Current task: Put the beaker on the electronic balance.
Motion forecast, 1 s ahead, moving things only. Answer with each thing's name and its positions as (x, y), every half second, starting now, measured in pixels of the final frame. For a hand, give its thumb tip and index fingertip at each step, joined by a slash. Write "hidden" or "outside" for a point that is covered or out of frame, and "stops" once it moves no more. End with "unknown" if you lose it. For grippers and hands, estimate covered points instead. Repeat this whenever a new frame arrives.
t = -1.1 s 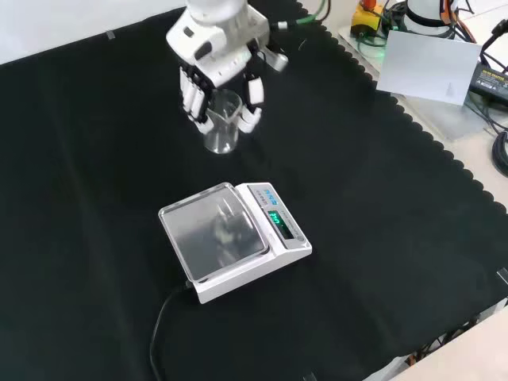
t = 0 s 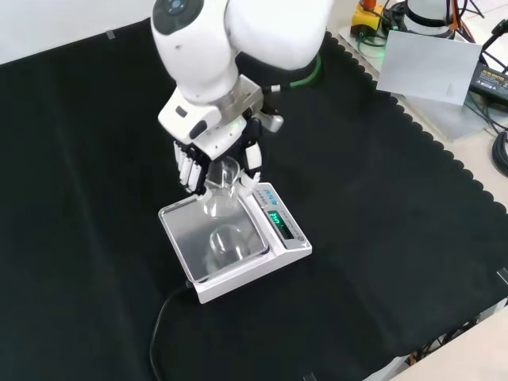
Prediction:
clear beaker: (221, 187) (209, 195) (210, 197)
white five-fingered robot hand: (241, 191)/(206, 197) (229, 199)/(192, 205) (229, 201)/(193, 208)

